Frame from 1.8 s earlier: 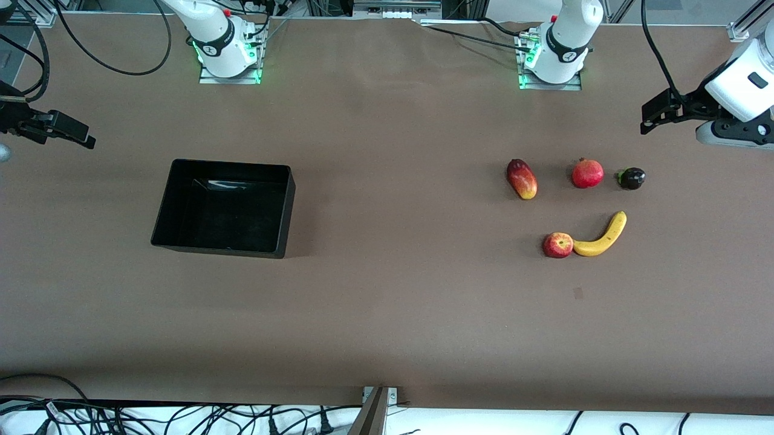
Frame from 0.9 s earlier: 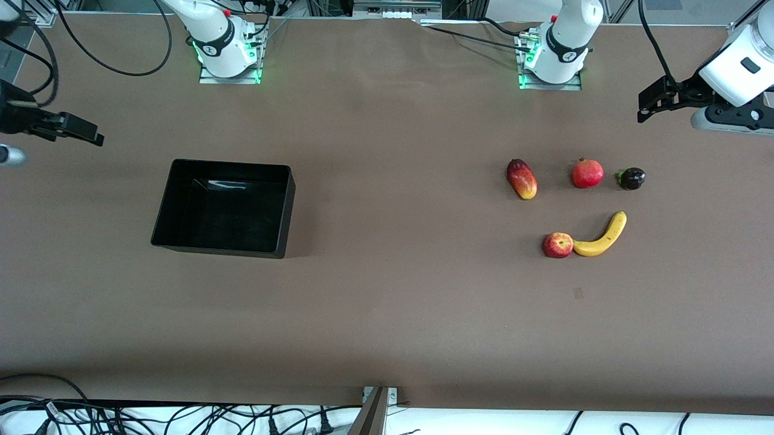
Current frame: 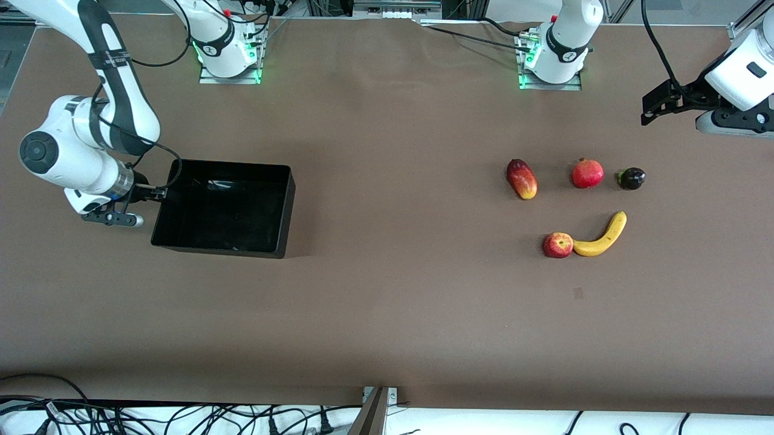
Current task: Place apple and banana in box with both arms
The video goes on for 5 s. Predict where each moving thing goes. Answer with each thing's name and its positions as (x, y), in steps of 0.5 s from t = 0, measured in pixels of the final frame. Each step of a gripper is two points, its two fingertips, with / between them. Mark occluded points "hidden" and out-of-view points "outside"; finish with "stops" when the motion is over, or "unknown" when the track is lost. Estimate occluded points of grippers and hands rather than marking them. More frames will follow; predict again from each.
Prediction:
black box: (224, 208) (224, 208) (223, 211) (253, 212) (349, 198) (401, 197) (431, 201) (444, 203) stops
robot's left gripper: (644, 121)/(693, 125) (645, 123)/(695, 127) (645, 124)/(694, 127) (645, 124)/(694, 127) (645, 124)/(694, 127) (645, 124)/(694, 128) (645, 124)/(694, 128) (642, 136)/(688, 140) (627, 161)/(670, 165) (579, 210)/(618, 217) (557, 229)/(592, 235)
robot's right gripper: (146, 197)/(178, 201) (163, 199)/(183, 202) (175, 200)/(176, 201) (194, 209)/(195, 209) (280, 201)/(281, 201) (373, 188)/(375, 188) (378, 203)/(389, 203) (306, 203)/(345, 206) (140, 191)/(183, 189) (67, 158)/(113, 155) (73, 160)/(121, 156)

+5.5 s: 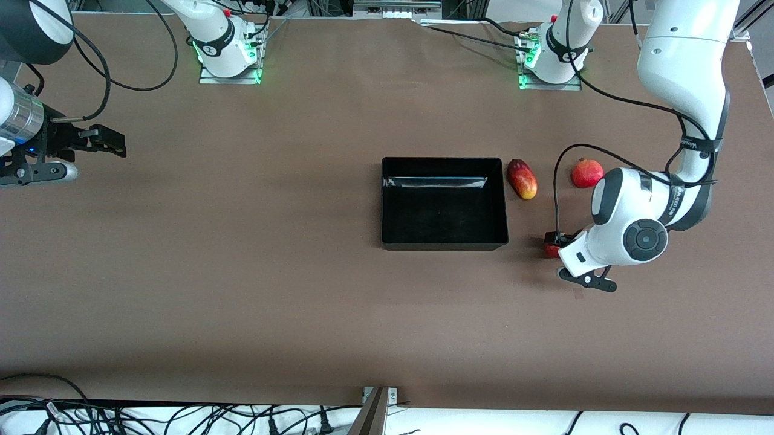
red apple: (558, 245) (558, 245) (558, 245) (558, 245) (558, 245) (558, 245) (542, 238) (496, 217) (449, 199) (417, 195) hidden
robot's left gripper: (551, 241)/(584, 250) (549, 246)/(581, 256) (547, 243)/(579, 252) (548, 241)/(580, 250) (546, 239)/(578, 248) (547, 240)/(568, 246) (545, 233)/(567, 239) (505, 199)/(528, 205) (436, 189)/(459, 192) (401, 192)/(423, 193) (399, 191)/(419, 192)

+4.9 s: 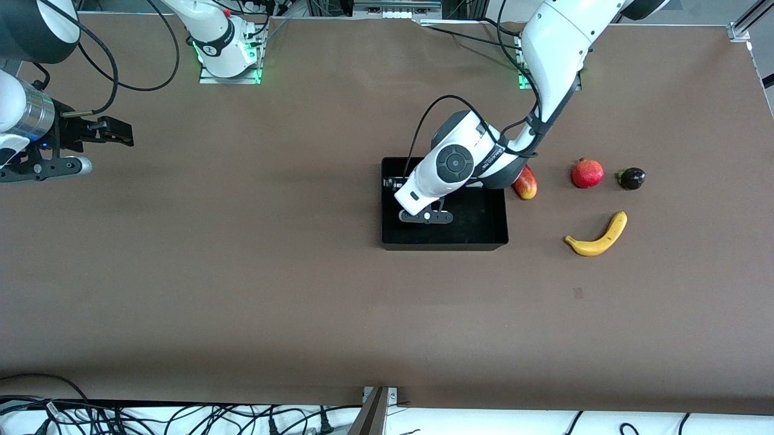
yellow banana: (601, 238) (601, 238) (601, 238) (601, 238) (601, 238) (601, 238) (601, 238) (600, 237) (583, 227) (556, 212) (508, 190)
robot's left gripper: (400, 191)/(421, 192) (398, 193)/(424, 194) (406, 195)/(438, 195) (475, 212)/(508, 219) (539, 223)/(570, 238) (575, 233)/(604, 251) (582, 236)/(608, 254) (586, 237)/(605, 253) (585, 239)/(594, 247) (550, 212)/(560, 220) (504, 193)/(515, 200)

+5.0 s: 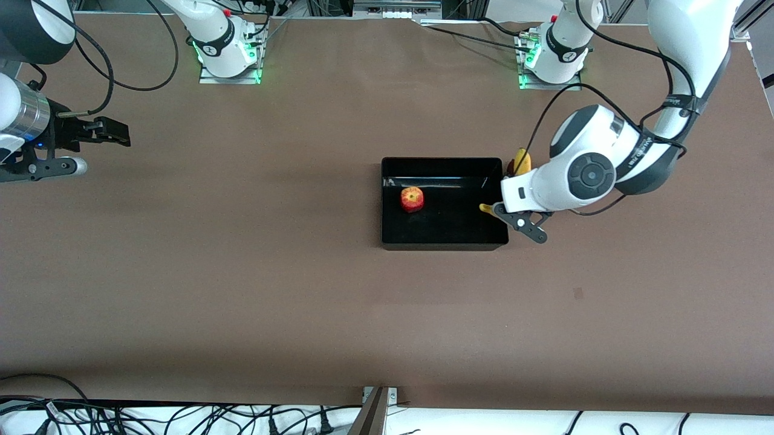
yellow banana: (512, 191) (476, 185) (476, 192) (475, 198) (474, 203) (476, 207) (474, 212) (471, 217) stops
robot's left gripper: (508, 194)/(519, 201) (473, 190)/(484, 197) (476, 200)/(486, 207) (472, 201)/(483, 208) (473, 211)/(483, 218) (472, 211)/(482, 218) (470, 208)/(493, 223) (491, 204)/(524, 221) (548, 181)/(592, 194) (581, 149)/(630, 160) (640, 127)/(692, 135)
robot's right gripper: (80, 147)/(126, 142) (80, 147)/(126, 142) (80, 147)/(126, 142) (80, 147)/(126, 142) (79, 148)/(125, 143) (66, 157)/(114, 153) (44, 176)/(96, 173) (48, 154)/(96, 152) (49, 149)/(97, 147) stops

